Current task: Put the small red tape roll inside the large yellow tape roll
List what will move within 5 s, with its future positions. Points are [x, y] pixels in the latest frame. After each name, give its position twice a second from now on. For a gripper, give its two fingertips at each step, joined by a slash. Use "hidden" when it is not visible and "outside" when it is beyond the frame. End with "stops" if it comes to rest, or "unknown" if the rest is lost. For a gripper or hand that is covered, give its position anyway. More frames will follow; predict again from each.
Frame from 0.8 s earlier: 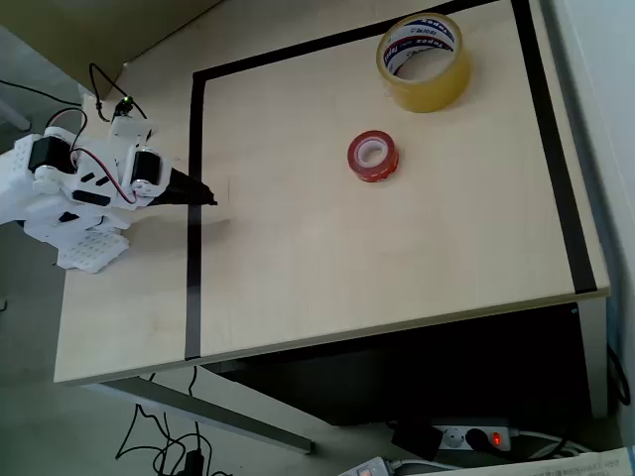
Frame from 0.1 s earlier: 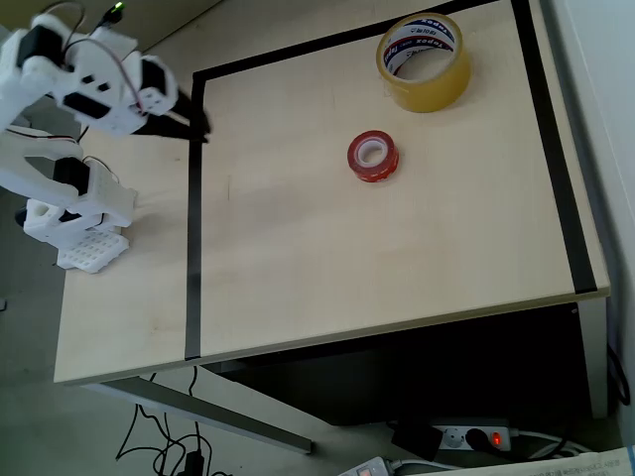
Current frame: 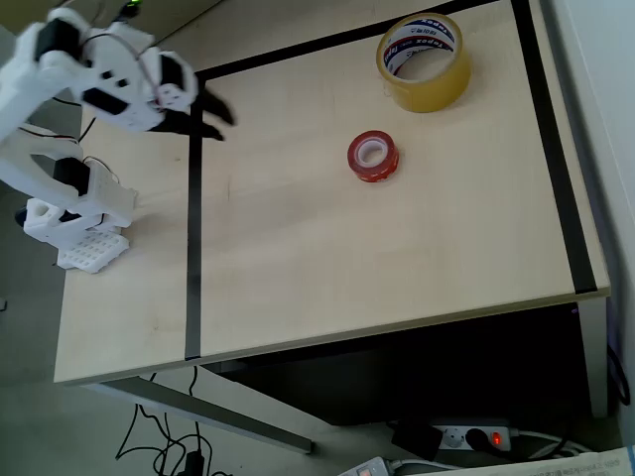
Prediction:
small red tape roll: [373, 156] [373, 156] [373, 156] [376, 153] [381, 148] [385, 144] [385, 144] [371, 150] [353, 157] stops
gripper: [223, 133]/[231, 126] [267, 144]/[313, 115] [297, 172]/[343, 152] [317, 175]/[360, 160] [310, 150]/[352, 129] [329, 160]/[371, 140] [331, 165]/[371, 147] [328, 169]/[337, 165] [308, 161]/[337, 148] [312, 158]/[348, 140] [324, 170]/[362, 153]

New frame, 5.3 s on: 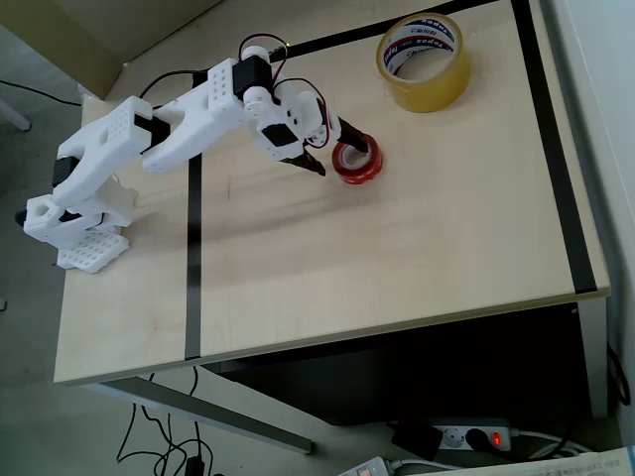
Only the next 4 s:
small red tape roll: [357, 159] [347, 162] [356, 149] [359, 78] [376, 31] [423, 64] [429, 70] stops
gripper: [329, 172]/[366, 155] [333, 177]/[341, 173] [345, 163]/[352, 159] [324, 35]/[328, 28] [371, 48]/[375, 41] [376, 55]/[399, 23] [334, 110]/[336, 108] outside [200, 152]/[200, 152]

